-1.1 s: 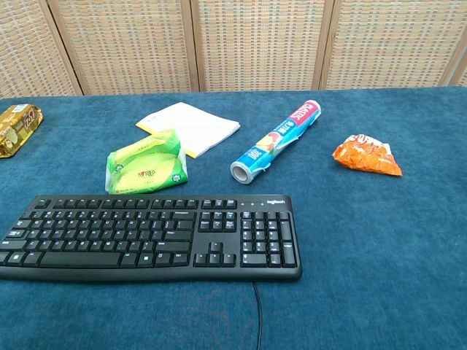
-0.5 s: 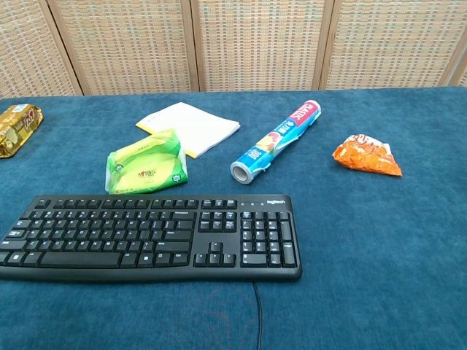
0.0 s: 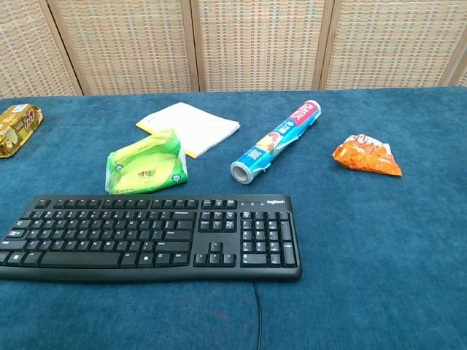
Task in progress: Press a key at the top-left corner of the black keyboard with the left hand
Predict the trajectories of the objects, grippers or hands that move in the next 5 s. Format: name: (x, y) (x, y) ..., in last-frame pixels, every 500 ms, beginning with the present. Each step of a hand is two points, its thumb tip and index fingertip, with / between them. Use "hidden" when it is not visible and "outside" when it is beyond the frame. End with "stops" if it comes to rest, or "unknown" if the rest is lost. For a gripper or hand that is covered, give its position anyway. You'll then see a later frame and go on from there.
left robot hand: outside outside outside outside (7, 196)/(46, 172) (28, 209)/(76, 194) (43, 211)/(86, 198) (49, 211)/(90, 200) (53, 213)/(92, 203) (55, 202)/(96, 187) (41, 186)/(85, 144)

